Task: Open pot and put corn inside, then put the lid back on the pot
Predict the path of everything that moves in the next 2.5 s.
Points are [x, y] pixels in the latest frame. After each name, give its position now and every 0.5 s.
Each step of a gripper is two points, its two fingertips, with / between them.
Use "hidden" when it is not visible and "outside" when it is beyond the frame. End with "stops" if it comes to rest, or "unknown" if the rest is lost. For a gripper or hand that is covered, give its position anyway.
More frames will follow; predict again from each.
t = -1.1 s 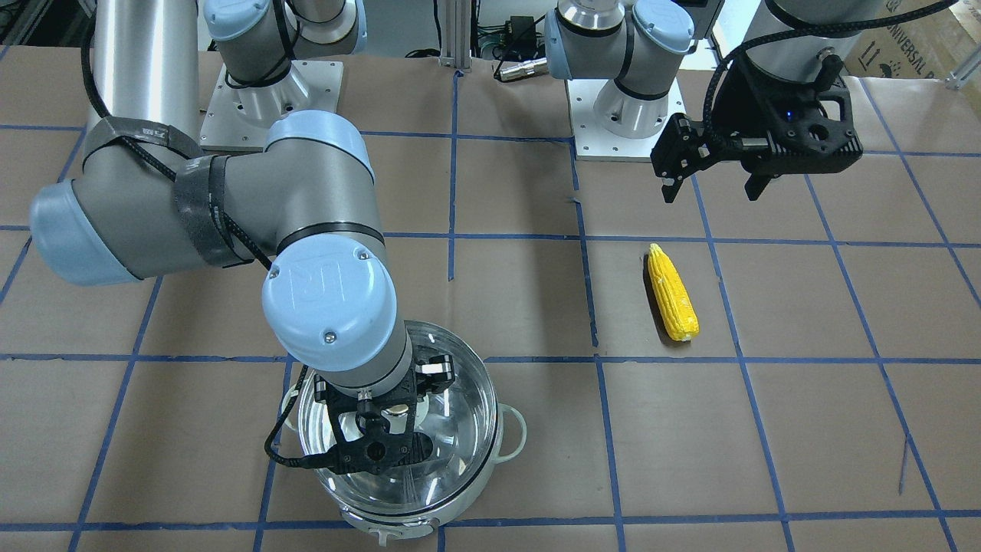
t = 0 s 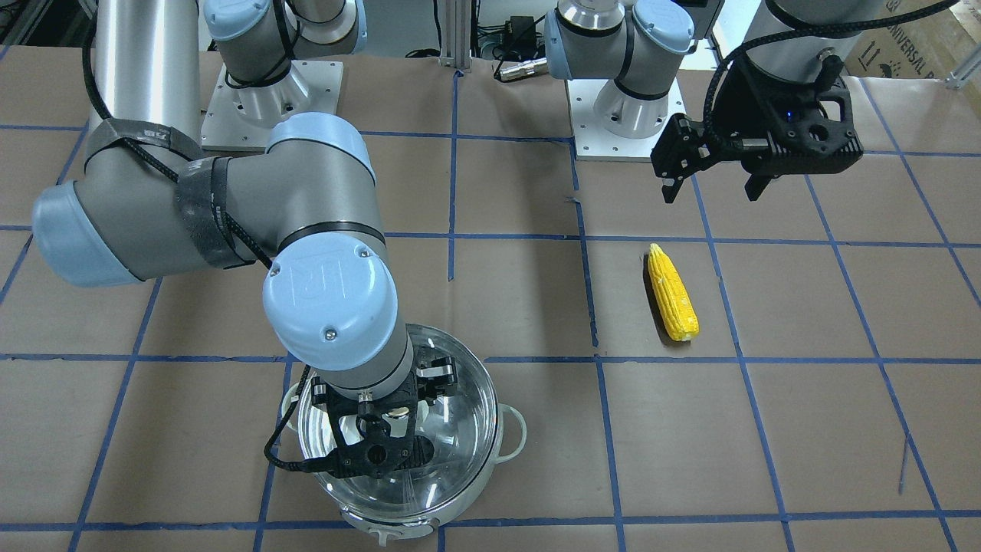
left gripper: [350, 420]/[420, 417] [355, 419]/[425, 416] [361, 417]/[430, 414] [338, 382]/[410, 379] [310, 340]/[384, 337] [291, 313]/[368, 310]

